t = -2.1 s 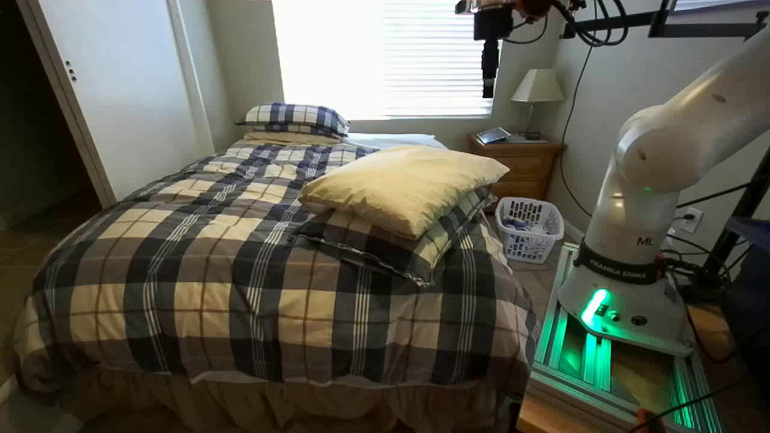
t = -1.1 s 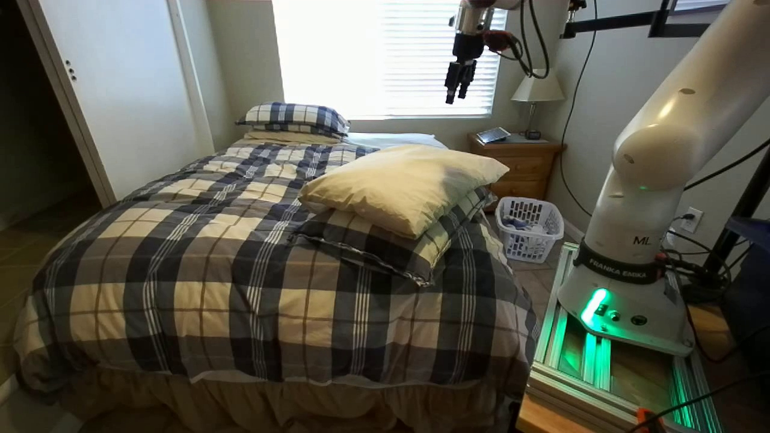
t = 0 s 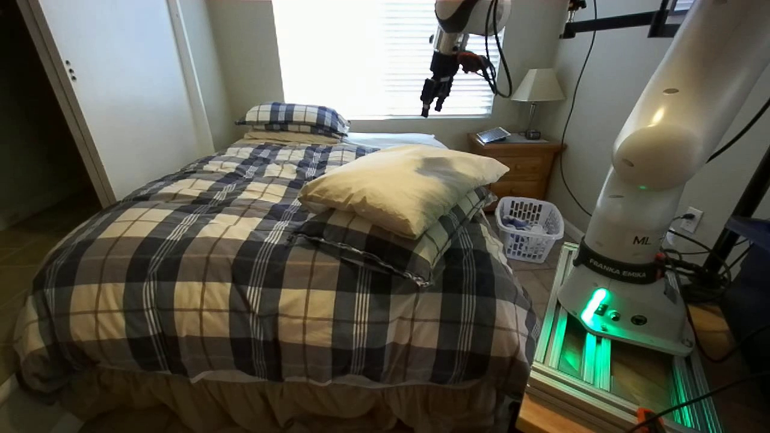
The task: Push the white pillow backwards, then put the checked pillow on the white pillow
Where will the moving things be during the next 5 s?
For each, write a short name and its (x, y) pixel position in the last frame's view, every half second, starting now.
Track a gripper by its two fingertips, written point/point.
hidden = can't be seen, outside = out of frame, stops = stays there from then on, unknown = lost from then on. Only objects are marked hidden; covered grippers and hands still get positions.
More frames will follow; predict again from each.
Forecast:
white pillow: (403, 188) (403, 188) (403, 188) (403, 188) (401, 189) (401, 189) (400, 186) (395, 177) (385, 167) (381, 166) (381, 161)
gripper: (437, 111)/(425, 117) (418, 129)/(405, 134) (413, 148)/(401, 152) (415, 154)/(403, 159) (409, 166)/(399, 171) (407, 169)/(404, 170) (404, 167)/(403, 167) (399, 143)/(398, 143) (388, 128)/(387, 129) stops

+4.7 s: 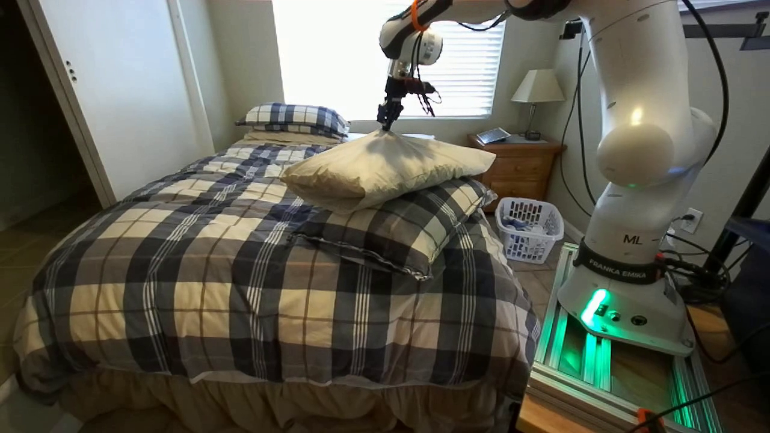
white pillow: (383, 167) (380, 156) (373, 156) (364, 158) (357, 160) (355, 166) (346, 159) (345, 171) (345, 183) stops
gripper: (387, 131)/(386, 131) (383, 121)/(382, 122) (371, 118)/(370, 118) (361, 116)/(361, 117) (361, 122)/(360, 123) (357, 129)/(356, 129) (348, 124)/(348, 124) (343, 111)/(340, 114) (344, 108)/(336, 115) (353, 121)/(342, 126) (350, 131)/(337, 137)

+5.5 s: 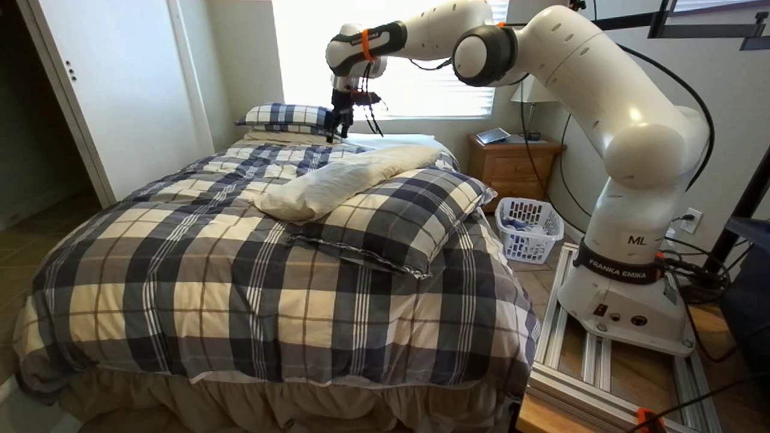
gripper: (344, 137)/(331, 142) (336, 153)/(318, 159) (350, 161)/(333, 172) (355, 176)/(338, 189) (354, 183)/(337, 197) (361, 201)/(343, 219) (363, 207)/(348, 227) (364, 210)/(350, 231) (366, 213)/(358, 239) (362, 210)/(358, 234) (362, 219)/(360, 230)

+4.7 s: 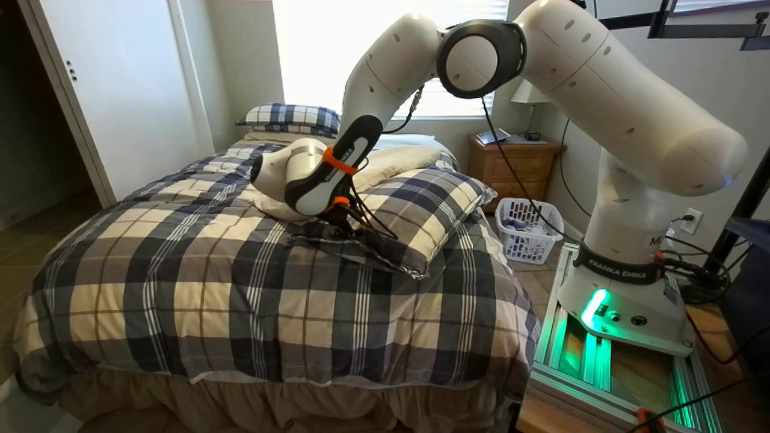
white pillow: (345, 183) (345, 183) (345, 184) (345, 185) (345, 187) (344, 191) (344, 194) stops
checked pillow: (397, 219) (397, 219) (397, 219) (396, 221) (396, 224) (390, 217) (386, 202) (388, 197) (392, 194) (406, 181) (447, 154)
gripper: (363, 215)/(360, 232) (361, 223)/(360, 226) (355, 225)/(355, 225) (355, 214)/(355, 214) (363, 215)/(363, 216) (360, 194)/(360, 195) (363, 166)/(362, 166) (375, 158)/(374, 158) (385, 154)/(385, 154) (400, 137)/(399, 138) (447, 78)/(446, 79)

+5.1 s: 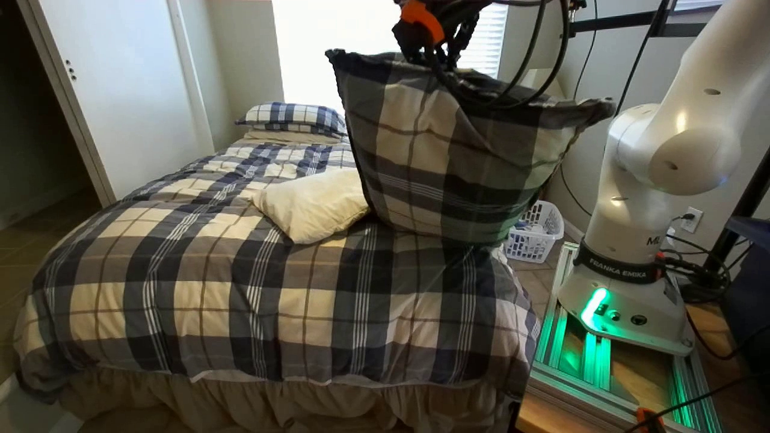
checked pillow: (452, 150) (472, 135) (482, 130) (480, 124) (463, 114) (454, 110) (450, 89) (462, 83) (468, 91) (455, 100) (459, 88)
gripper: (452, 72)/(451, 72) (475, 40)/(474, 40) (486, 31)/(485, 31) (491, 26)/(490, 26) (466, 14)/(465, 13) outside outside outside outside outside outside

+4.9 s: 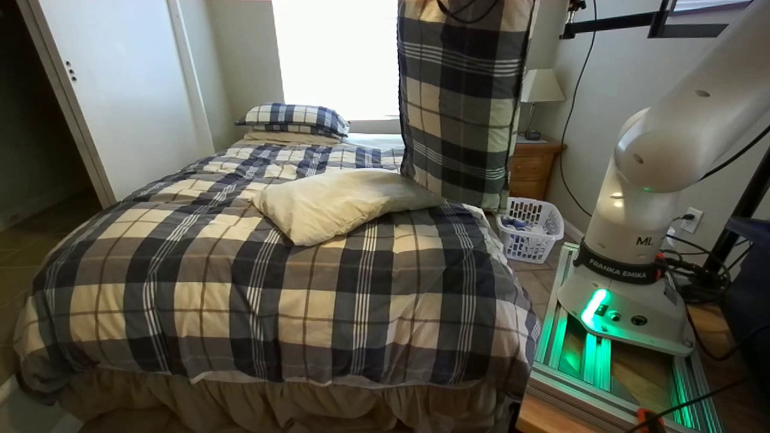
checked pillow: (461, 93) (455, 76) (449, 75) (444, 76) (439, 83) (434, 90) (422, 96) (405, 95) (391, 98) (379, 103) (371, 110)
gripper: outside outside outside outside outside outside outside (400, 0)/(399, 0) (380, 13)/(379, 12) (362, 21)/(362, 20) (355, 30)/(350, 25)

